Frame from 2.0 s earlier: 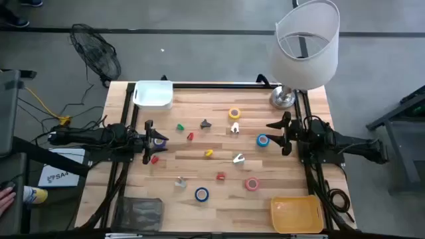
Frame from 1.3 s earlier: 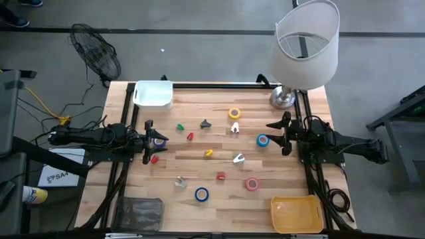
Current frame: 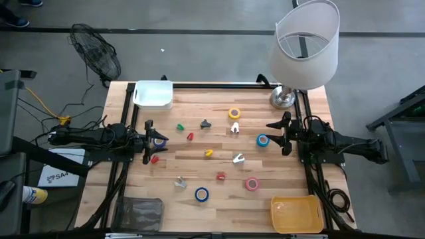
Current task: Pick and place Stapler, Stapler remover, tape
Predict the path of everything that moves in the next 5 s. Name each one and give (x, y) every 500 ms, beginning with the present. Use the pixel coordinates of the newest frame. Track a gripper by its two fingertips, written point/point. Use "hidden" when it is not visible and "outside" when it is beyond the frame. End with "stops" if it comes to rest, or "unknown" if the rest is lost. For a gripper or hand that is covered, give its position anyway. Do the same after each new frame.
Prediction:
light blue tape roll: (263, 140) (263, 140) (263, 140) (263, 140) (263, 140) (263, 140) (263, 140) (263, 141) (263, 141) (265, 145) (277, 160)
robot's right gripper: (265, 135)/(266, 126) (265, 135)/(266, 126) (265, 133)/(266, 123) (266, 131)/(266, 124) (268, 129)/(269, 122) (263, 130)/(268, 126) (263, 137)/(271, 136) (265, 140)/(273, 140) (265, 142)/(272, 141) (267, 144)/(268, 144) (278, 160)/(279, 159)

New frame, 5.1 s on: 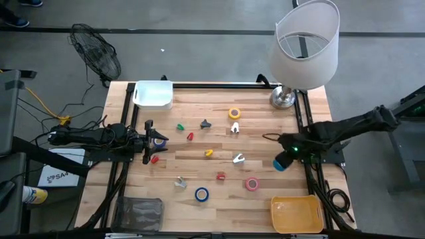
light blue tape roll: (280, 164) (290, 179) (291, 195) (286, 206) (284, 208) hidden (282, 208) stops
robot's right gripper: (281, 163)/(282, 163) (290, 177)/(290, 176) (290, 190)/(290, 188) (287, 203)/(287, 201) (285, 209)/(287, 204) (286, 213)/(289, 203) (264, 185)/(269, 177) (256, 177)/(262, 170) (255, 180)/(260, 173) (254, 182)/(259, 175) (253, 184)/(258, 178)

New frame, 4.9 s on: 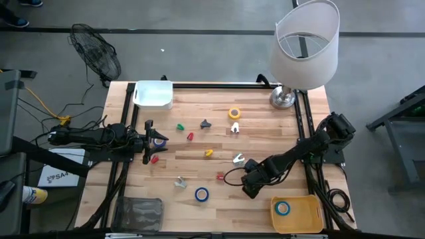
robot's right gripper: (253, 184)/(259, 178) (254, 184)/(258, 179) (256, 182)/(257, 181) (274, 182)/(275, 181) (296, 196)/(297, 195) (291, 206)/(292, 205) (285, 205)/(289, 202) (289, 198)/(295, 193) (268, 163)/(274, 158) (252, 136)/(259, 133) (231, 122)/(237, 122)

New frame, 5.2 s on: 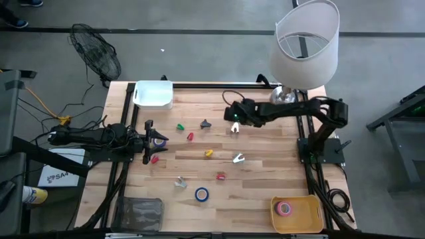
robot's right gripper: (233, 117)/(240, 119) (233, 112)/(239, 114) (234, 113)/(240, 116) (235, 117)/(240, 118) (238, 120)/(239, 120) (252, 126)/(253, 125) (279, 149)/(280, 148) (290, 178)/(291, 177) (304, 198)/(304, 197) (311, 207)/(313, 203) (310, 209)/(313, 200)

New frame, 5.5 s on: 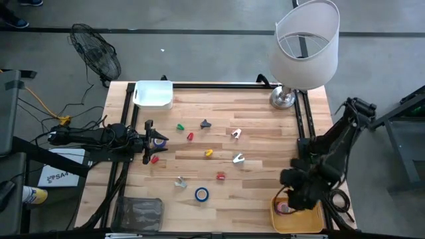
robot's left gripper: (169, 141)/(168, 150) (169, 141)/(168, 150) (169, 141)/(168, 150) (169, 141)/(168, 150) (169, 141)/(168, 150) (169, 141)/(168, 150) (169, 141)/(168, 150) (169, 141)/(168, 150) (169, 141)/(168, 150) (168, 129)/(170, 137) (168, 131)/(169, 139)
robot's right gripper: (285, 191)/(285, 182) (256, 155)/(254, 145) (245, 139)/(242, 131) (242, 133)/(236, 127) (240, 135)/(235, 129) (240, 136)/(235, 131) (239, 134)/(238, 131) (237, 122)/(237, 119) (235, 128)/(235, 125) (235, 130)/(235, 126) (230, 128)/(231, 125)

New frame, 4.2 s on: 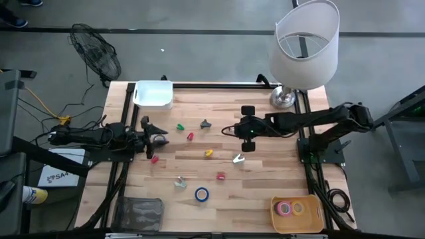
pale pink staple remover: hidden hidden hidden (221, 120) (220, 118) (218, 119) (217, 121) (215, 120) (214, 120) (212, 120) (199, 133)
robot's left gripper: (168, 134)/(169, 142) (168, 128)/(169, 135) (164, 122)/(167, 130) (158, 107)/(163, 116) (183, 109)/(187, 119) (210, 112)/(212, 122) (217, 113)/(217, 124) (216, 112)/(216, 123) (216, 116)/(216, 122) (216, 117)/(216, 121) (202, 129)/(202, 133)
robot's right gripper: (235, 130)/(235, 127) (234, 130)/(234, 126) (227, 127)/(228, 123) (222, 124)/(223, 120) (220, 122)/(221, 118) (219, 123)/(219, 120) (217, 124)/(218, 120) (215, 124)/(215, 120) (215, 123)/(215, 120) (215, 124)/(216, 118) (228, 123)/(230, 113)

